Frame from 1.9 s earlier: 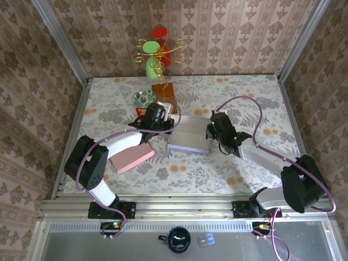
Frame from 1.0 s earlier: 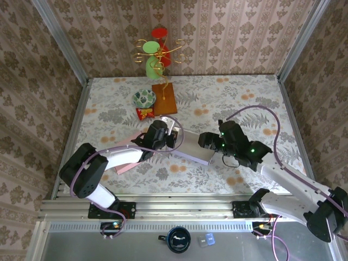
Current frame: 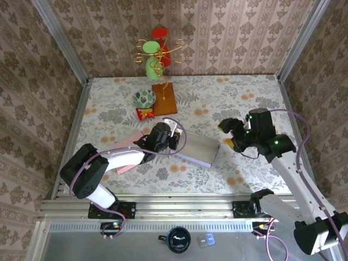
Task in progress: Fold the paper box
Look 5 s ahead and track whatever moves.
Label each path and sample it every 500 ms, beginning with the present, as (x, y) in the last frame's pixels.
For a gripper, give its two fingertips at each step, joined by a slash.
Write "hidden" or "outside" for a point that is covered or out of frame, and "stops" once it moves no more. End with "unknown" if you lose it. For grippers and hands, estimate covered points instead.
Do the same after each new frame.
robot's left gripper: (178, 133)/(178, 133) (178, 135)/(178, 135) (178, 137)/(179, 138) (173, 144)/(177, 146) (165, 149)/(172, 151) (153, 136)/(164, 136) (170, 139)/(179, 139) (175, 146)/(183, 146) (177, 147)/(182, 148) stops
robot's right gripper: (219, 127)/(226, 140) (216, 136)/(221, 148) (214, 143)/(218, 151) (214, 148)/(219, 157) (213, 150)/(219, 159) (214, 154)/(221, 162) (214, 155)/(222, 163) (214, 155)/(222, 161) (214, 155)/(221, 159) (215, 156)/(219, 158) (217, 154)/(223, 157)

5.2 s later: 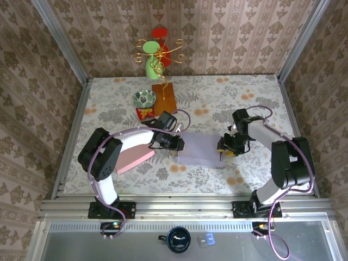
lavender paper box: (200, 150) (200, 150) (199, 150) (200, 149) (199, 148) (197, 146) (195, 145) (194, 142) (193, 135) (194, 134) (198, 139)
robot's left gripper: (179, 148)/(183, 148) (179, 147)/(183, 148) (179, 147)/(183, 148) (179, 147)/(182, 147) (180, 146)/(181, 146) (177, 144)/(178, 144) (174, 142)/(175, 142) (174, 140)/(174, 140) (170, 139)/(173, 138) (175, 128)/(180, 134) (178, 136)/(181, 150)
robot's right gripper: (219, 150)/(227, 153) (218, 148)/(223, 150) (217, 148)/(219, 149) (217, 147)/(219, 148) (215, 139)/(223, 147) (212, 137)/(221, 145) (212, 136)/(220, 144) (202, 138)/(210, 146) (198, 129)/(202, 133) (204, 127)/(207, 133) (210, 133)/(211, 141)

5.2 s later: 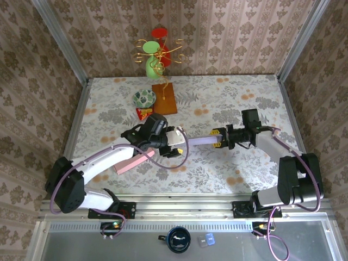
robot's left gripper: (179, 136)/(181, 150) (181, 138)/(183, 151) (185, 137)/(186, 147) (186, 136)/(187, 143) (185, 136)/(187, 141) (185, 138)/(186, 143) (185, 137)/(186, 143) (185, 138)/(187, 143) (186, 137)/(188, 144) (187, 137)/(188, 142) (183, 139)/(184, 144)
robot's right gripper: (210, 135)/(211, 142) (209, 138)/(209, 145) (212, 138)/(213, 148) (216, 126)/(217, 139) (235, 116)/(237, 128) (215, 131)/(219, 139) (210, 132)/(213, 137) (210, 132)/(212, 137) (209, 132)/(211, 136) (211, 130)/(215, 135) (224, 114)/(229, 116)

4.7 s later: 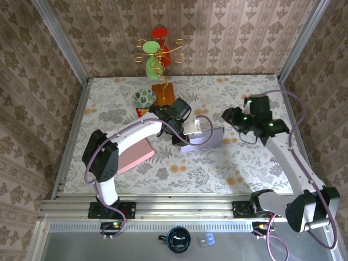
lavender paper box: (202, 140) (196, 142) (193, 143) (191, 144) (191, 144) (191, 144) (191, 144) (193, 144) (193, 142) (192, 144) (189, 143)
robot's left gripper: (187, 137)/(187, 142) (180, 139)/(181, 144) (176, 140)/(177, 145) (177, 140)/(177, 146) (177, 140)/(177, 146) (177, 140)/(177, 146) (177, 140)/(177, 146) (177, 140)/(178, 145) (178, 139)/(179, 144) (177, 140)/(179, 145) (175, 136)/(178, 143)
robot's right gripper: (222, 116)/(228, 121) (221, 122)/(226, 122) (215, 132)/(221, 130) (213, 131)/(218, 129) (214, 131)/(216, 130) (214, 130)/(215, 130) (214, 131)/(215, 130) (215, 131)/(215, 131) (215, 130)/(215, 130) (214, 132)/(215, 132) (213, 133)/(213, 133)

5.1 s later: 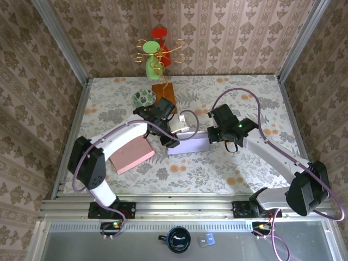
robot's left gripper: (174, 136)/(177, 143) (173, 134)/(178, 143) (170, 128)/(176, 135) (157, 133)/(162, 135) (158, 135)/(163, 138) (161, 136)/(164, 138) (162, 136)/(164, 137) (163, 136)/(163, 136) stops

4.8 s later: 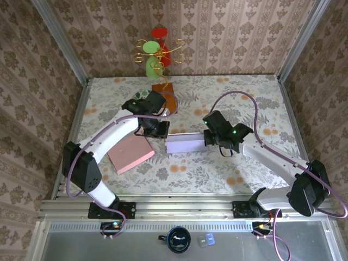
robot's right gripper: (210, 135)/(211, 135) (210, 135)/(210, 135) (208, 139)/(215, 139) (212, 132)/(219, 142) (209, 134)/(211, 143) stops

